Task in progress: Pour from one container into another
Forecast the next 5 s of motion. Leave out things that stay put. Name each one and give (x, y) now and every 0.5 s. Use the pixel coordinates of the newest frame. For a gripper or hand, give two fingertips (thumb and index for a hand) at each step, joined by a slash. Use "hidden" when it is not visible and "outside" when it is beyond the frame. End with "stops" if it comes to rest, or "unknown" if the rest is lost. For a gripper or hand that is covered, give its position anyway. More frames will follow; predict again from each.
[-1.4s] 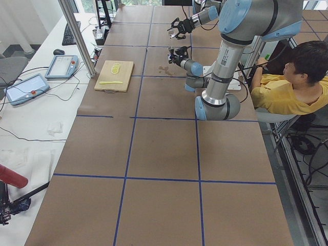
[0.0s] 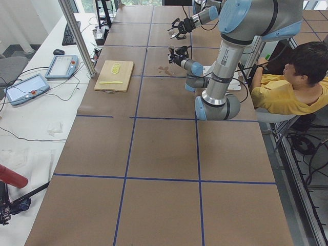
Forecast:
steel jigger: (171, 53) (171, 53) (171, 53) (169, 54) (166, 56) (161, 62) (153, 74) (149, 93) (148, 108) (148, 119) (148, 126)
small clear glass cup: (172, 33) (172, 32) (172, 32) (171, 29) (169, 26) (167, 24) (165, 23) stops
robot's left gripper: (169, 55)/(170, 54) (169, 55)/(171, 55) (169, 55)/(171, 54) (166, 57)/(168, 56) (161, 60)/(162, 59) (154, 68)/(155, 67) (145, 82)/(146, 80) (142, 99)/(143, 97) (141, 119)/(142, 117) (143, 126)/(144, 124) (144, 132)/(144, 130)
robot's right gripper: (170, 39)/(168, 33) (171, 39)/(168, 33) (170, 39)/(168, 32) (169, 34)/(167, 28) (166, 31)/(164, 25) (162, 30)/(161, 24) stops

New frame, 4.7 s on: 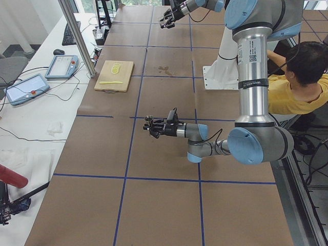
steel jigger: (149, 123) (148, 128) (148, 132) (149, 135) (149, 137) (150, 138) stops
robot's left gripper: (143, 129)/(145, 127) (143, 135)/(144, 132) (143, 137)/(144, 134) (146, 139)/(147, 137) (147, 140)/(148, 138) (147, 141)/(148, 139) (147, 142)/(148, 139) (147, 142)/(148, 140) (147, 142)/(148, 139) stops

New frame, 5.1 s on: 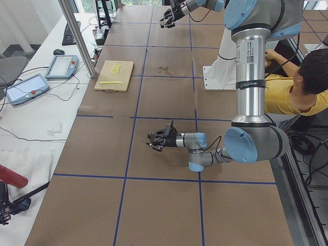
small clear glass cup: (163, 23) (163, 23) (163, 23) (163, 23) (163, 23) (163, 23) (163, 23) (163, 23) (161, 28) (159, 33) (159, 36)
robot's left gripper: (146, 143)/(149, 136) (148, 148)/(152, 135) (150, 153)/(154, 140) (152, 151)/(156, 138) (156, 160)/(160, 146) (159, 163)/(164, 149) (153, 165)/(158, 150) (139, 168)/(144, 153) (124, 167)/(130, 152) (121, 163)/(128, 149) (122, 161)/(129, 147)
robot's right gripper: (161, 28)/(160, 23) (161, 28)/(160, 23) (161, 28)/(160, 23) (161, 28)/(160, 23) (161, 28)/(160, 23) (161, 28)/(160, 23) (161, 28)/(160, 23) (161, 28)/(160, 23) (159, 32)/(159, 27) (157, 39)/(156, 34) (155, 42)/(155, 38)

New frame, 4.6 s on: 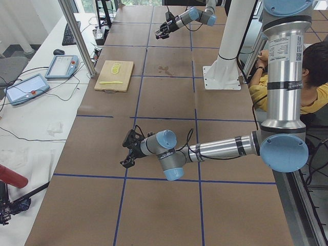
small clear glass cup: (159, 34) (158, 36) (158, 38) (160, 41) (163, 44) (164, 46) stops
person's hand: (267, 53)/(262, 51) (267, 53)/(262, 51) (267, 53)/(262, 51) (266, 56)/(261, 55) (265, 60)/(260, 58) stops
robot's right gripper: (156, 39)/(156, 35) (155, 42)/(155, 39) (155, 43)/(155, 39) (157, 45)/(157, 42) (160, 49)/(161, 45) (162, 50)/(162, 46) (162, 51)/(162, 48) (162, 51)/(162, 48) (163, 51)/(163, 46) (164, 51)/(164, 45) (168, 47)/(167, 42)

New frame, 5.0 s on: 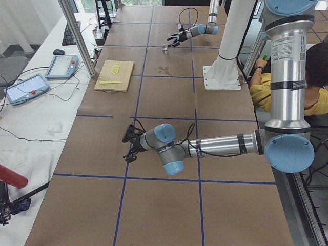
robot's left gripper: (124, 157)/(131, 143) (125, 158)/(131, 143) (125, 158)/(131, 143) (126, 159)/(132, 144) (128, 159)/(133, 145) (124, 164)/(130, 149) (123, 167)/(129, 151) (143, 178)/(150, 161) (145, 176)/(151, 160) (143, 168)/(149, 151) (144, 167)/(150, 150)
robot's right gripper: (168, 47)/(167, 42) (171, 43)/(170, 38) (172, 36)/(171, 31) (167, 32)/(166, 27) (156, 25)/(156, 20) (151, 15)/(149, 9) (153, 10)/(151, 5) (157, 9)/(155, 5) (160, 8)/(159, 5) (163, 7)/(161, 3) (163, 7)/(161, 3)

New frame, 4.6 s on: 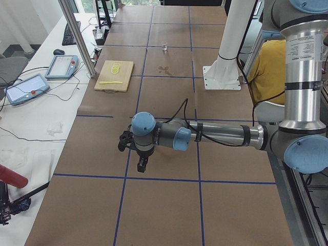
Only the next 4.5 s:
robot's left gripper: (143, 166)/(148, 150) (144, 169)/(151, 152) (146, 185)/(152, 166) (151, 190)/(155, 170) (151, 186)/(152, 166) stops

